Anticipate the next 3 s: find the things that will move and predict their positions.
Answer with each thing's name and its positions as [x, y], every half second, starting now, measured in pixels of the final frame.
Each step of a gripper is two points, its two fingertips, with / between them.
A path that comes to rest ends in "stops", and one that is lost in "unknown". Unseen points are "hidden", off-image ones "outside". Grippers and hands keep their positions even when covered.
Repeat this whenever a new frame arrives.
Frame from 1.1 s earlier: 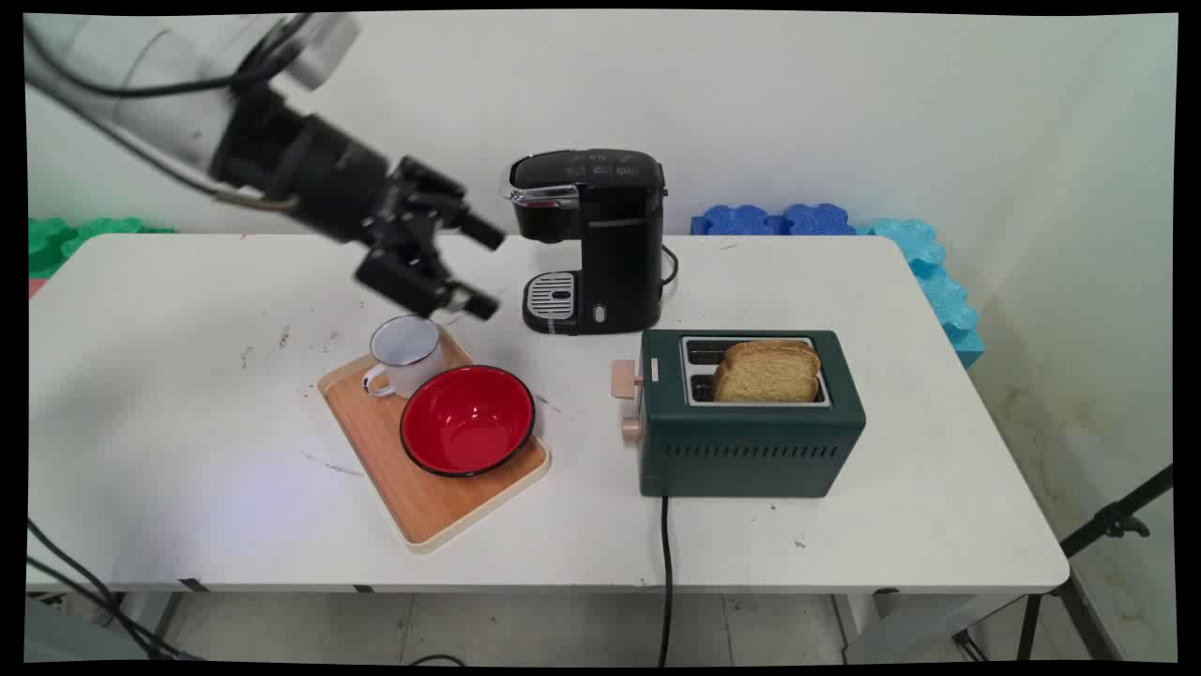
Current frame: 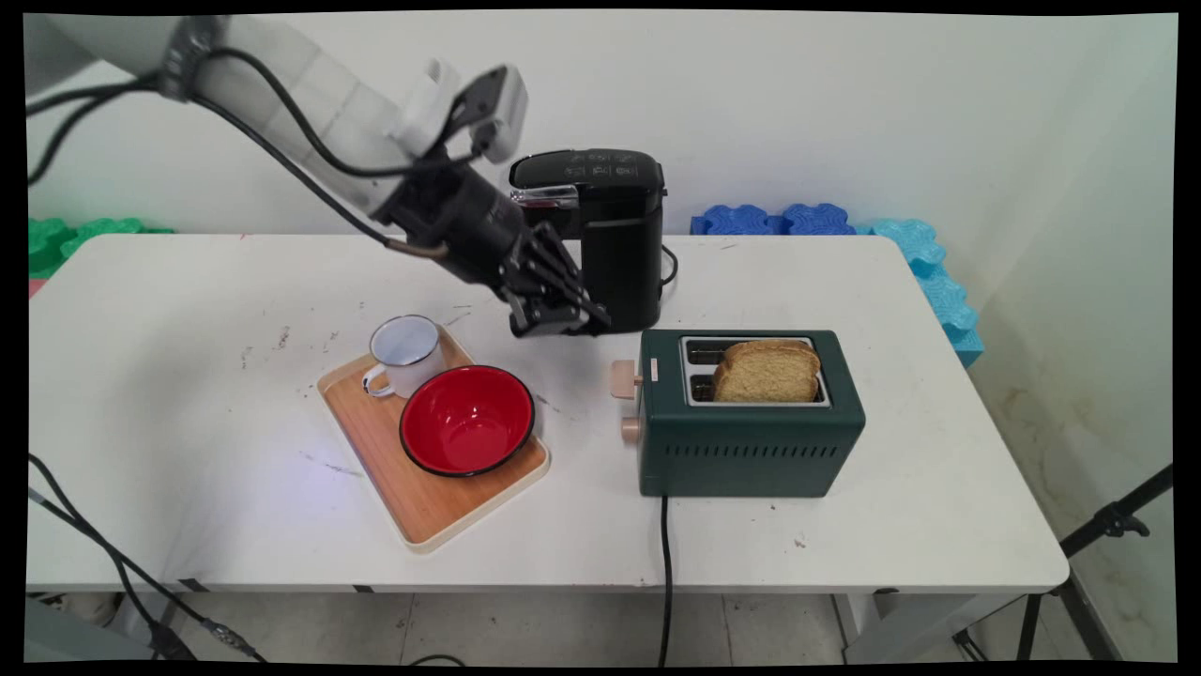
peach toaster lever: [623, 379] [623, 379] [623, 381] [627, 387] [629, 393] [627, 399] [625, 404]
robot gripper: [606, 323]/[608, 317] [612, 364]/[617, 356] [628, 379]/[634, 370] [639, 387]/[645, 378] [640, 393]/[646, 384] [638, 397]/[643, 388] [635, 401]/[641, 393]

